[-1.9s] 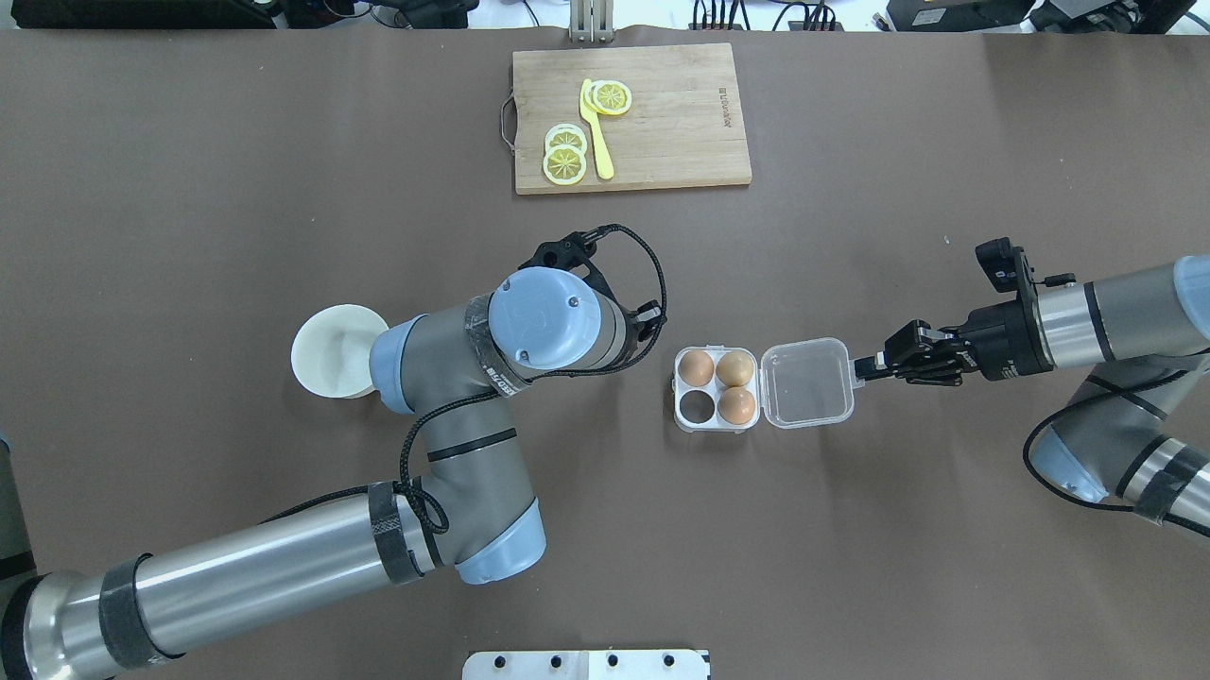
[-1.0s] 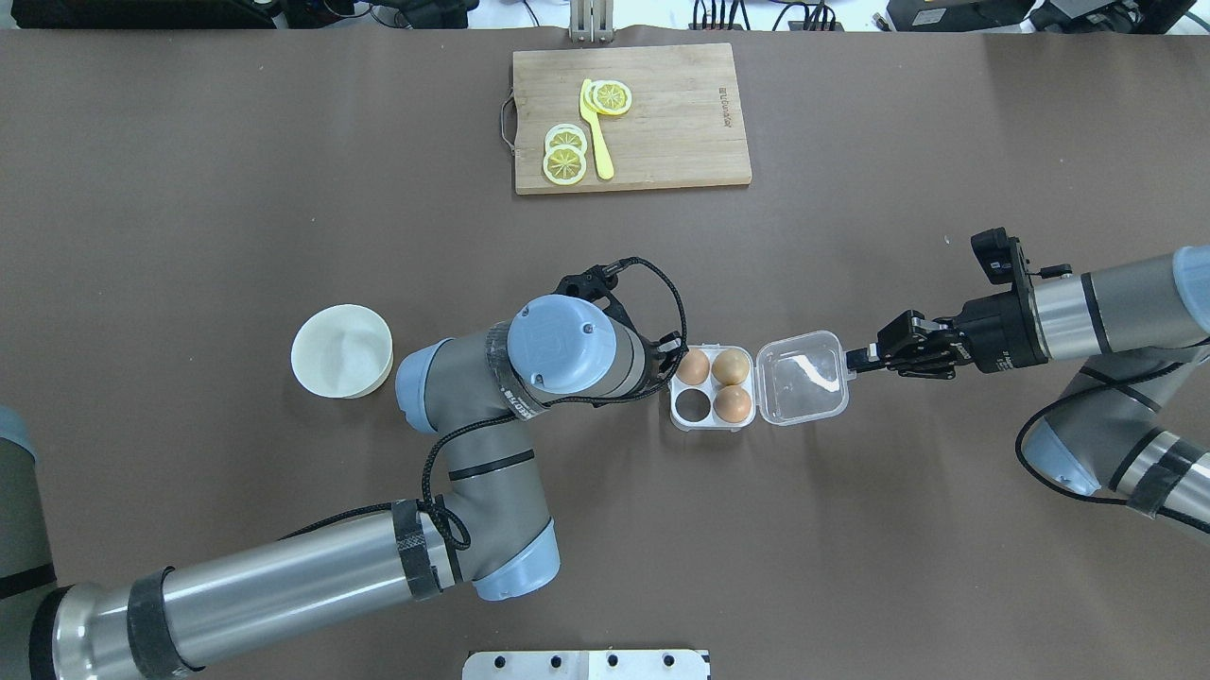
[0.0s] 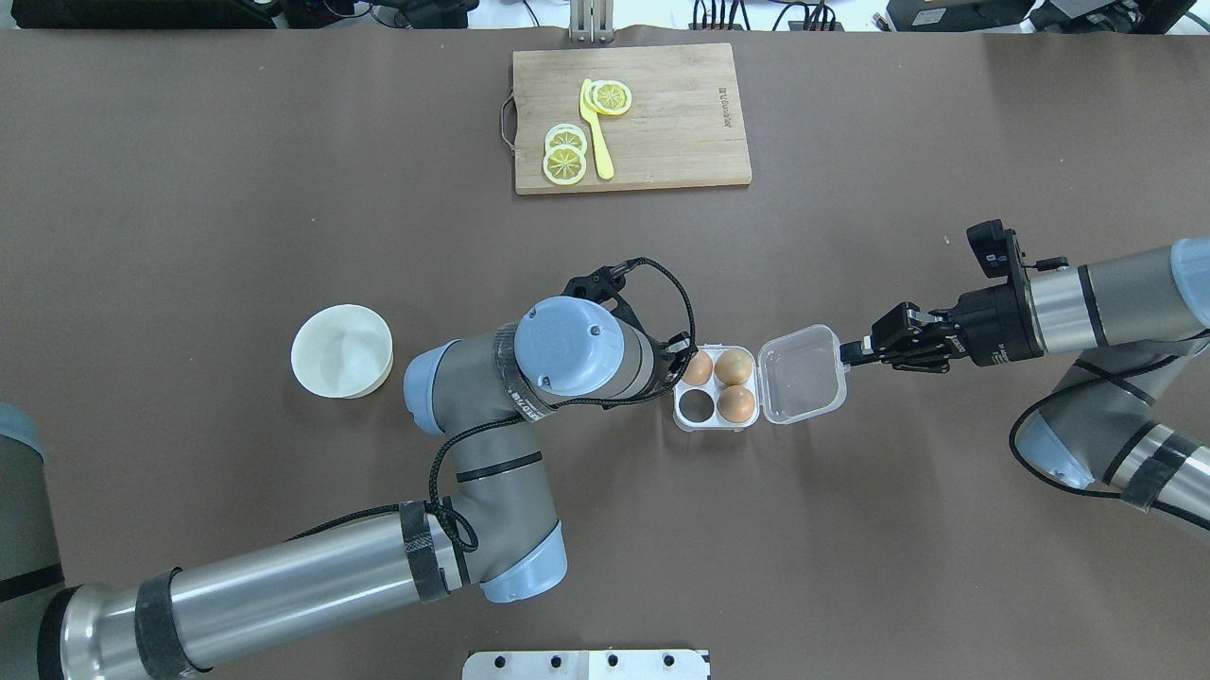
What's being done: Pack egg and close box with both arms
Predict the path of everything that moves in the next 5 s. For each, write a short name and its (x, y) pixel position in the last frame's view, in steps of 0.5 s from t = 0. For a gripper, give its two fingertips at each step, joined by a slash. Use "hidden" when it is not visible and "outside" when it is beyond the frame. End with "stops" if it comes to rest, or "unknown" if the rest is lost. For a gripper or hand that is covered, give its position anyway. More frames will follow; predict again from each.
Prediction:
clear plastic egg box: (758, 380) (754, 376) (750, 372) (749, 366) (745, 360) (739, 357) (734, 357) (732, 357) (730, 359) stops
robot's right gripper: (841, 355)/(842, 356) (827, 345)/(827, 346) (816, 334)/(816, 335) (809, 329)/(810, 329) (802, 325)/(803, 326) (785, 317)/(786, 318) (775, 313)/(776, 314) (769, 315)/(770, 316) (765, 323)/(766, 324) (758, 327)/(758, 328) (750, 334)/(751, 335)

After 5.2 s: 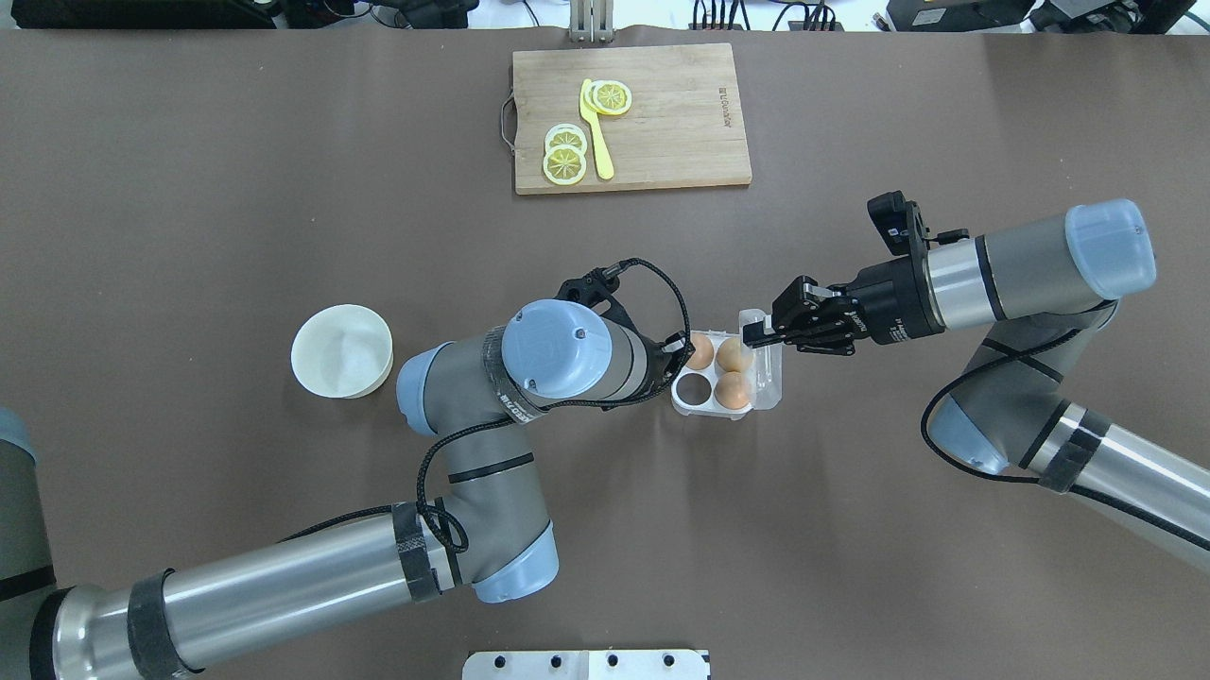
robot's left gripper: (670, 375)/(670, 375) (671, 375)/(671, 375) (671, 374)/(671, 374) (668, 375)/(668, 375) (667, 375)/(667, 375) (667, 375)/(667, 375) (665, 374)/(665, 374) (632, 379)/(632, 379) (626, 372)/(626, 372) (588, 344)/(632, 319) (432, 238)/(498, 205)
robot's right gripper: (746, 336)/(747, 337) (730, 335)/(731, 336) (721, 336)/(722, 337) (716, 338)/(717, 339) (709, 346)/(710, 346) (707, 348)/(708, 349) (701, 348)/(708, 355) (698, 349)/(706, 356) (696, 347)/(708, 357) (714, 306)/(749, 339) (848, 252)/(887, 287)

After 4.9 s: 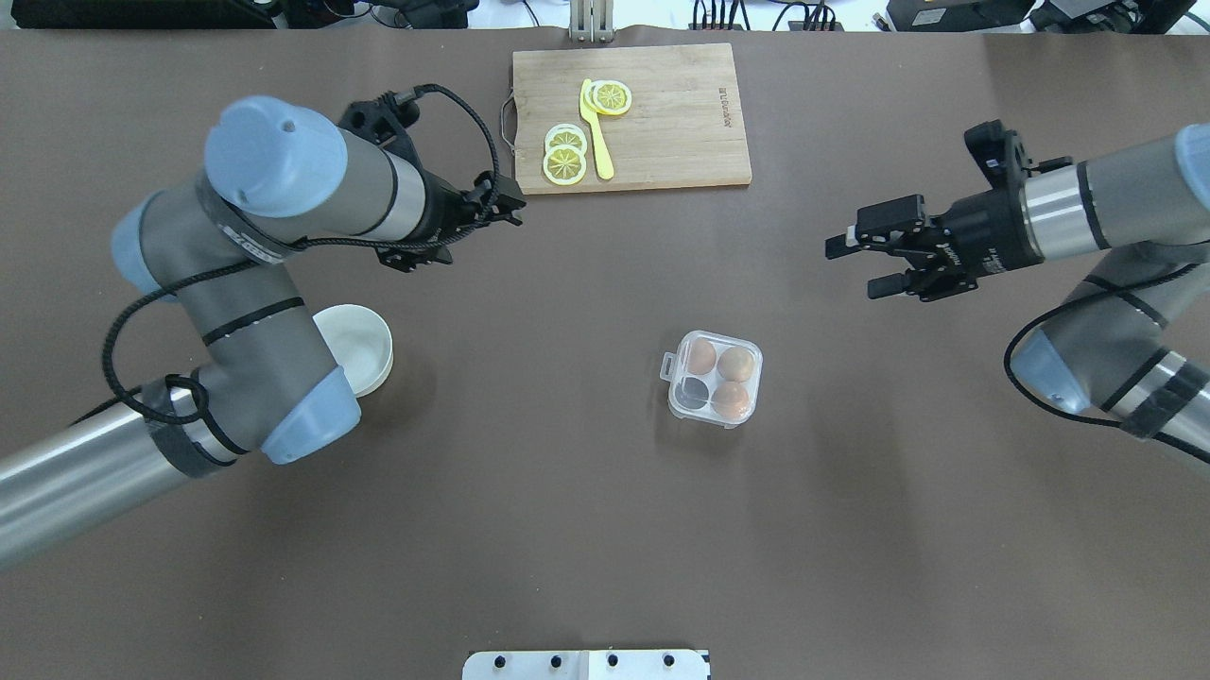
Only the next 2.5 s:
robot's left gripper: (455, 251)/(518, 216) (205, 159)/(287, 151) outside/(55, 191) outside outside outside
robot's right gripper: (829, 253)/(867, 289) (1001, 253)/(1053, 260) (1194, 270)/outside outside outside outside

